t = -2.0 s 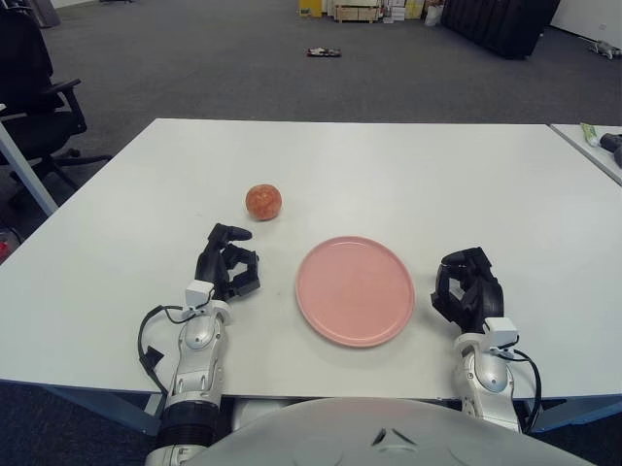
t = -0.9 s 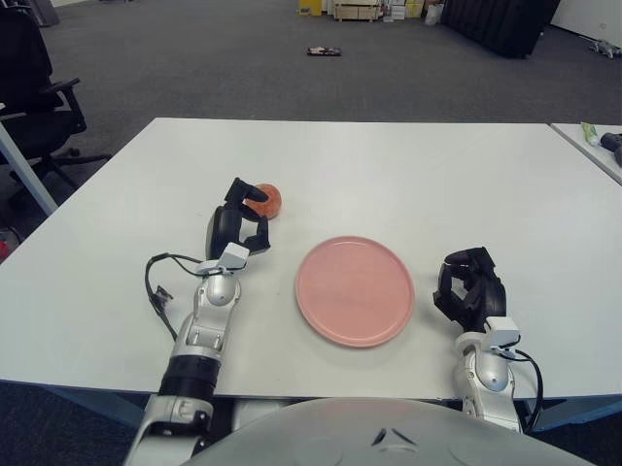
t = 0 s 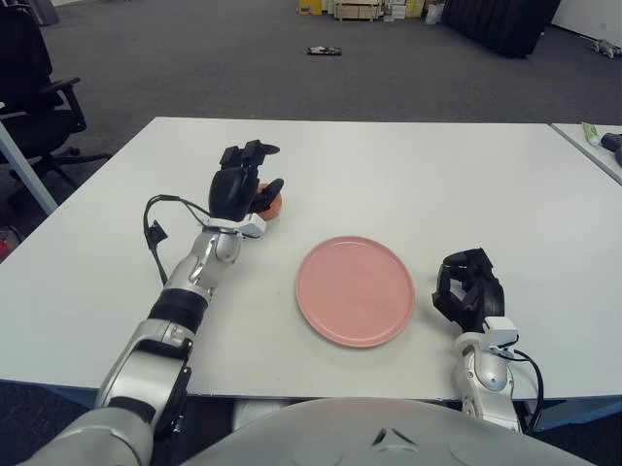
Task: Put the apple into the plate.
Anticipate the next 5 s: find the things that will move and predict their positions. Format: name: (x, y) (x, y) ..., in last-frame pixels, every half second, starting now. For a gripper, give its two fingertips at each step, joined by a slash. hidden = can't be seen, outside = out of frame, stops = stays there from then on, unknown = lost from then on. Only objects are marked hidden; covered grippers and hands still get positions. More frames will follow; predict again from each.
left gripper: (282, 180)/(279, 149) (293, 212)/(281, 149) (286, 224)/(277, 160) (282, 224)/(272, 161) (278, 223)/(266, 162) (278, 220)/(267, 162) (282, 220)/(279, 170) (284, 220)/(286, 176) (284, 219)/(288, 180) (284, 219)/(290, 184) (282, 218)/(293, 191)

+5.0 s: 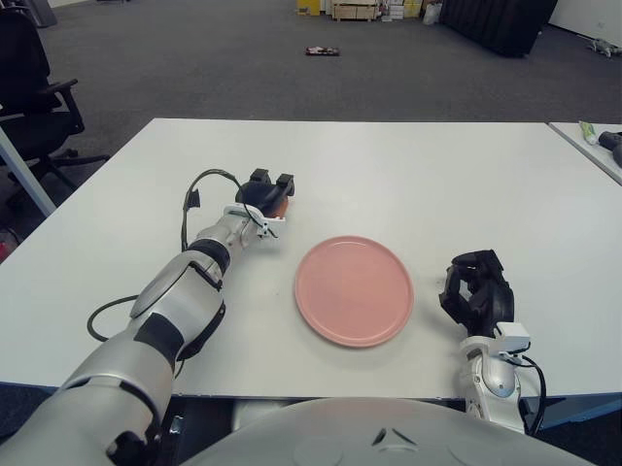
red-orange apple: (271, 201) (268, 201) (267, 201) (267, 201) (266, 201) (263, 200) (259, 198) (272, 201) (285, 205) (298, 208) (273, 208)
left gripper: (282, 218)/(293, 191) (274, 219)/(289, 194) (273, 219)/(289, 195) (274, 219)/(288, 195) (275, 217)/(287, 196) (273, 215)/(285, 194) (268, 214)/(281, 190) (292, 226)/(308, 211) (316, 238)/(336, 231) (339, 250)/(363, 251) (340, 288)/(362, 302)

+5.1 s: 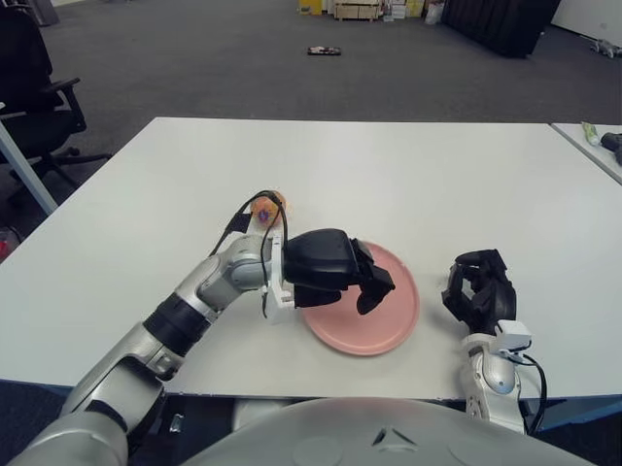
red-orange apple: (268, 208) (255, 213) (234, 215) (214, 218) (198, 222) (198, 222) (199, 221) (202, 220) (201, 219) (202, 214) (206, 210)
left gripper: (340, 295)/(362, 313) (338, 282)/(358, 295) (328, 254)/(345, 243) (317, 227)/(331, 191) (304, 221)/(315, 157) (279, 234)/(284, 157) (250, 233)/(243, 154) (226, 241)/(211, 169) (223, 244)/(204, 177) (223, 239)/(202, 176) (229, 231)/(206, 173)

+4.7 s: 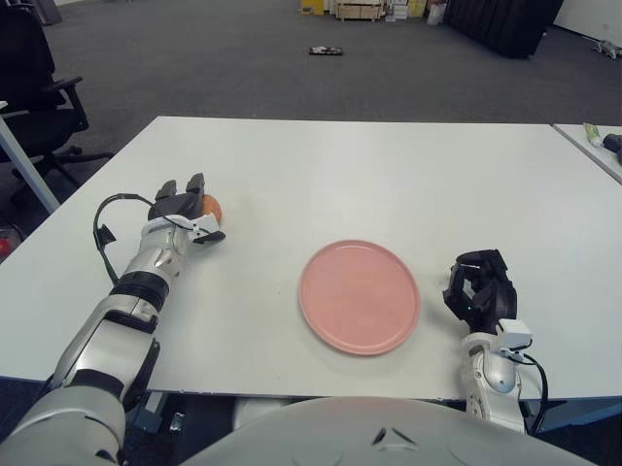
red-orange apple: (203, 212) (208, 209) (214, 208) (218, 210) (221, 211) (223, 211) (225, 211) (231, 206) (241, 194) (256, 193) (290, 224)
left gripper: (224, 235)/(202, 174) (231, 228)/(208, 173) (236, 225)/(227, 187) (238, 227)/(234, 191) (240, 228)/(239, 193) (243, 228)/(242, 193) (244, 229)/(243, 194) (249, 225)/(250, 189) (259, 214)/(263, 175) (272, 214)/(279, 174) (298, 250)/(316, 211)

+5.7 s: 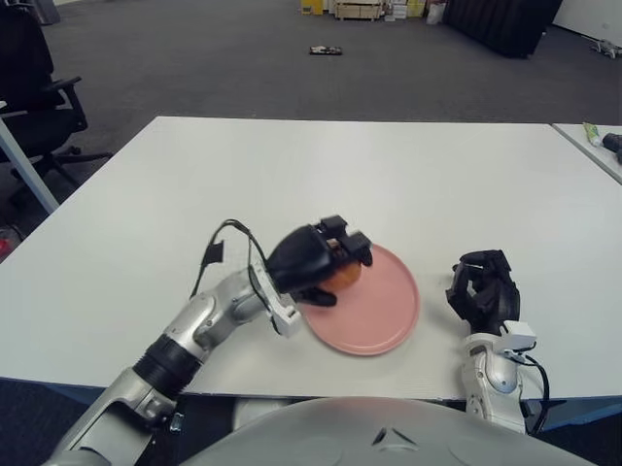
red-orange apple: (337, 268) (355, 288) (356, 282) (355, 281) (355, 280) (354, 278) (352, 275) stops
left gripper: (335, 301)/(369, 263) (345, 317)/(387, 294) (349, 312)/(388, 285) (350, 312)/(386, 283) (353, 315)/(394, 273) (348, 310)/(392, 254) (337, 298)/(379, 230) (315, 264)/(342, 199) (283, 235)/(293, 177) (259, 226)/(259, 182) (245, 230)/(249, 202)

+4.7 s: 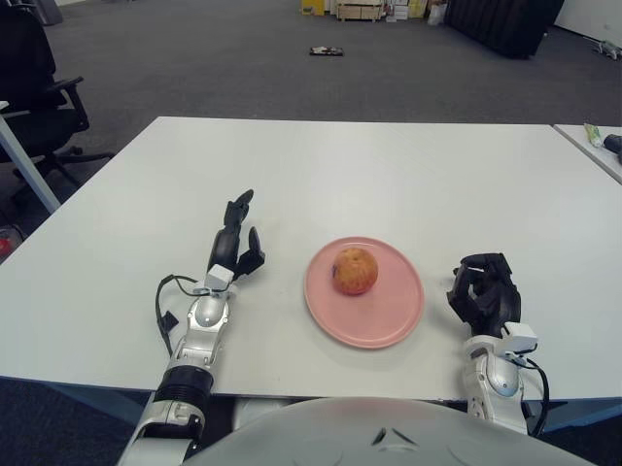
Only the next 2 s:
left gripper: (253, 227)/(252, 190) (240, 232)/(247, 210) (242, 235)/(254, 225) (248, 238)/(254, 228) (254, 240)/(254, 230)

